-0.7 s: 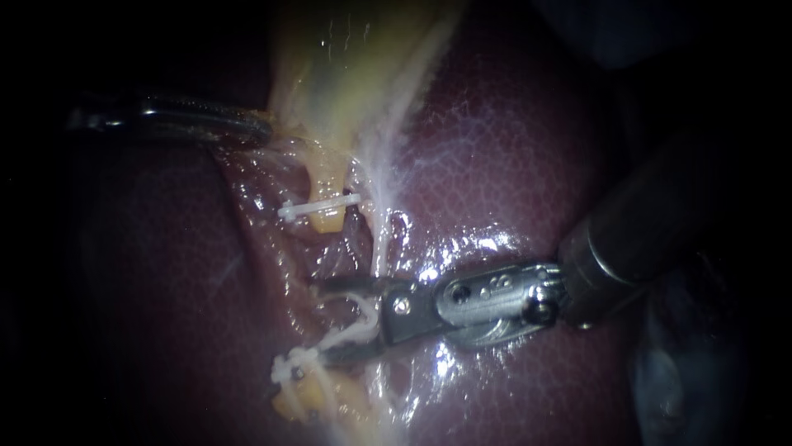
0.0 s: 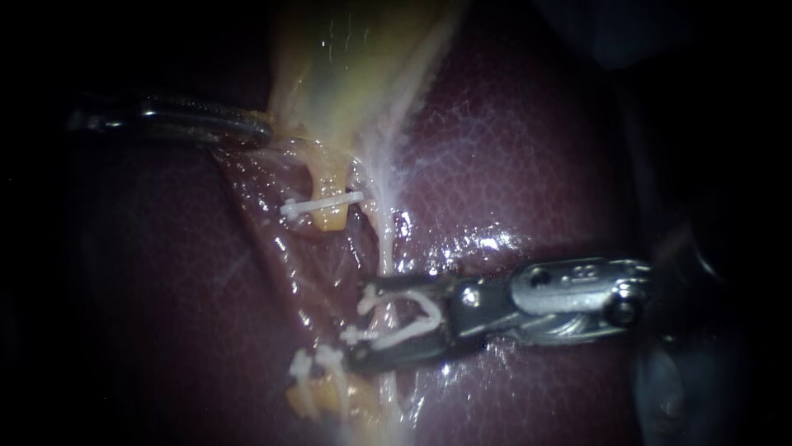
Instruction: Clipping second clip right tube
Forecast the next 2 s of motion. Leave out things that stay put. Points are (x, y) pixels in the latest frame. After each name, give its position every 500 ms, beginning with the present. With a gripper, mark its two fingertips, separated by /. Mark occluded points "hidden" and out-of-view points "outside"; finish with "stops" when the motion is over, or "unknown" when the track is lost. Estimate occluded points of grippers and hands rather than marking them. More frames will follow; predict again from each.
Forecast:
white surgical clip: (394, 317) (399, 311) (405, 305) (382, 306) (381, 308)
right gripper: (366, 286)/(349, 359) (376, 281)/(356, 347) (385, 275)/(364, 336) (354, 286)/(339, 334) (342, 294)/(338, 339)

